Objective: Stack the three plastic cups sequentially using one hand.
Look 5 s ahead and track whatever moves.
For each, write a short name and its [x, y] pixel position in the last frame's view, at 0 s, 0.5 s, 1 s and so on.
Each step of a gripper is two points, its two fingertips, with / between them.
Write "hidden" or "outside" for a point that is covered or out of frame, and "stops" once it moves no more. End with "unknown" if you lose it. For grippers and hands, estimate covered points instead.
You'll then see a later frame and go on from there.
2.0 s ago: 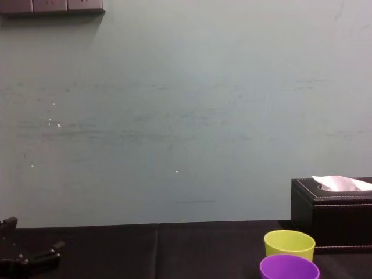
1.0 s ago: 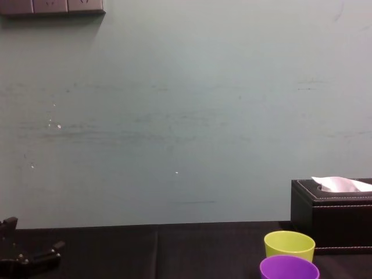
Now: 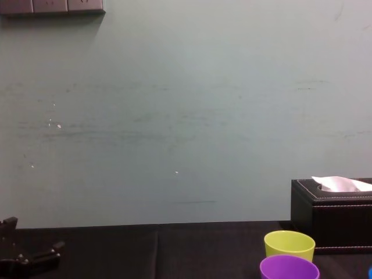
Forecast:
blue plastic cup: [371, 274] [367, 232] [340, 222] [313, 211] [292, 205] [291, 217] [291, 227] [291, 226] [290, 253] stops
right gripper: outside [352, 230]/[371, 212] [322, 217]/[347, 201] [291, 205]/[322, 190] [266, 198]/[302, 185] [266, 212]/[301, 198] [265, 221]/[301, 207] [264, 221]/[301, 206] [262, 222]/[302, 203] [294, 230]/[334, 208] [313, 234]/[353, 211]

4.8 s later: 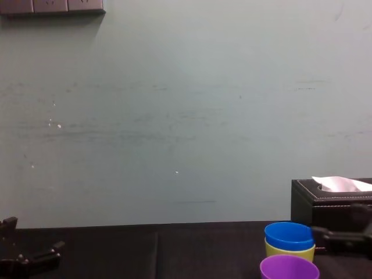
purple plastic cup: [289, 273] [289, 273] [289, 273] [289, 273] [289, 273] [289, 273] [291, 269] [296, 259] [304, 209] [294, 179] [288, 194]
right gripper: [313, 234]/[353, 211] outside outside outside [270, 278]/[314, 272] [268, 278]/[309, 271] [268, 274]/[308, 262] [270, 261]/[313, 243] [276, 196]/[322, 182] [268, 165]/[308, 154] [263, 181]/[299, 170]

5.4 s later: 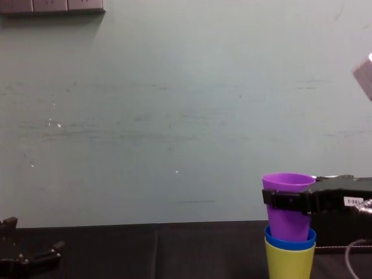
purple plastic cup: [289, 208] [289, 224] [289, 231] [289, 234] [290, 244] stops
right gripper: [264, 196]/[299, 184] [264, 214]/[298, 201] [265, 221]/[299, 208] [265, 225]/[299, 210] [263, 226]/[301, 210] [272, 207]/[314, 191] [292, 200]/[335, 185] [317, 205]/[362, 190] [327, 208]/[371, 192] stops

